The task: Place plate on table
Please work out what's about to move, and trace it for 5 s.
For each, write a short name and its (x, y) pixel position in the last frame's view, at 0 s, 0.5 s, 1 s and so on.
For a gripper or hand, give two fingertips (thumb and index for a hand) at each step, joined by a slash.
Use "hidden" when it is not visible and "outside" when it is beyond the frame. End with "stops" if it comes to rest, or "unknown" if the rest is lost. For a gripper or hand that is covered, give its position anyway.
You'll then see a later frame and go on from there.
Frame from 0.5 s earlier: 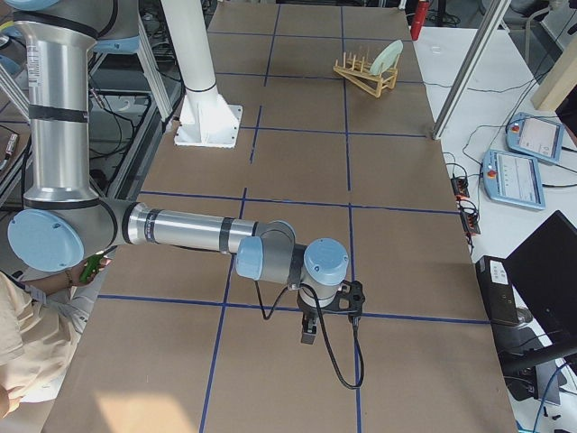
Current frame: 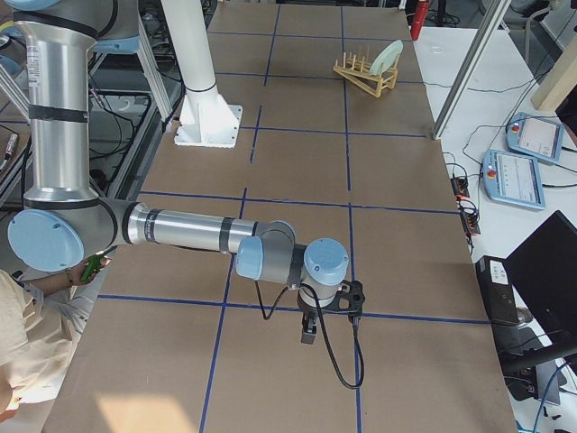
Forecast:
pale green plate: (386, 58) (386, 58) (386, 58) (386, 58) (386, 58) (386, 58) (386, 58) (386, 58) (386, 58) (380, 58) (370, 59)
right gripper: outside outside outside outside (385, 25)/(398, 19) (386, 40)/(399, 35) (388, 46)/(400, 41) (391, 44)/(400, 41) (395, 42)/(400, 41) (390, 44)/(394, 43) (382, 47)/(385, 46)

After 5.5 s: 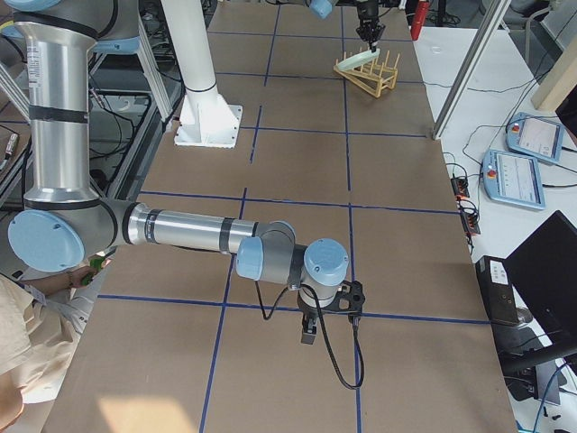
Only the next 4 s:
pale green plate: (359, 60) (332, 77) (305, 95) (301, 97) stops
right gripper: (372, 51)/(375, 50) (344, 79)/(345, 77) (315, 106)/(316, 104) (323, 92)/(323, 88) (334, 75)/(334, 69) outside outside outside outside
hand on the right: outside outside (9, 202)/(3, 189) (49, 236)/(53, 230) (85, 268)/(99, 268) stops

